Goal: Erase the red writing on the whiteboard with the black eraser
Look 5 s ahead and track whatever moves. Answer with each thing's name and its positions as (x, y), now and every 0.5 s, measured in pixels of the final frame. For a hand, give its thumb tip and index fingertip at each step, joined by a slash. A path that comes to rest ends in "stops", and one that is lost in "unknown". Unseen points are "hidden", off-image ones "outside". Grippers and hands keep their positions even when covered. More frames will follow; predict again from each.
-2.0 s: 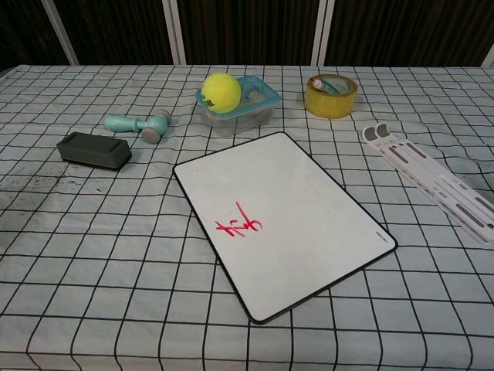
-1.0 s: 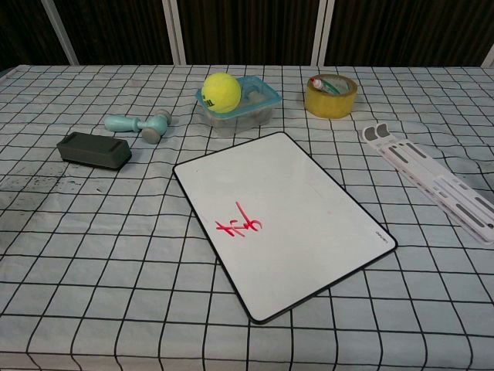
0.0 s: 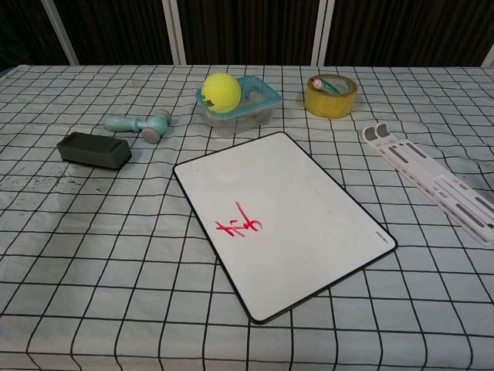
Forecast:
black eraser: (94, 151) (94, 151) (94, 151) (94, 151) (94, 151) (94, 151) (95, 150) (96, 146) (116, 136) (164, 150) (211, 172)
robot hand: outside (53, 144)/(76, 88) (83, 167)/(108, 127) (89, 160)/(107, 130) (85, 156)/(100, 131) (83, 158)/(93, 137) (83, 158)/(93, 138) (86, 154)/(91, 134) (104, 145)/(113, 123) (149, 158)/(161, 133) (194, 180)/(206, 153)

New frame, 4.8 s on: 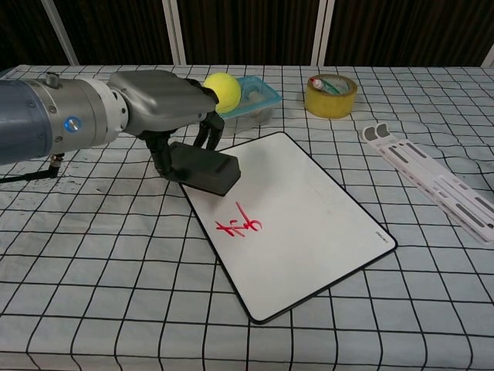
black eraser: (200, 169) (226, 178) (245, 189) (248, 200) (245, 209) (239, 223) (248, 219) (245, 198) (249, 163) (155, 83) (43, 112)
robot hand: (184, 177)/(195, 150) (210, 185)/(221, 158) (227, 195)/(238, 168) (230, 205)/(241, 179) (226, 214)/(239, 188) (218, 226)/(235, 201) (225, 222)/(244, 197) (226, 205)/(240, 177) (230, 174)/(245, 141) (139, 99)/(160, 57) (32, 128)/(48, 92)

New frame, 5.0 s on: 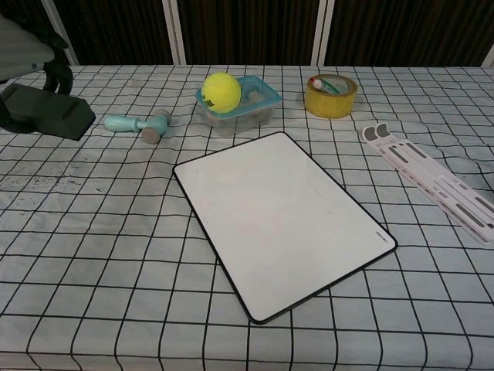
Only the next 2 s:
black eraser: (43, 112) (56, 155) (79, 166) stops
robot hand: (32, 128)/(48, 92) (45, 169)/(59, 138) (62, 175)/(80, 148) (41, 172)/(86, 113) outside

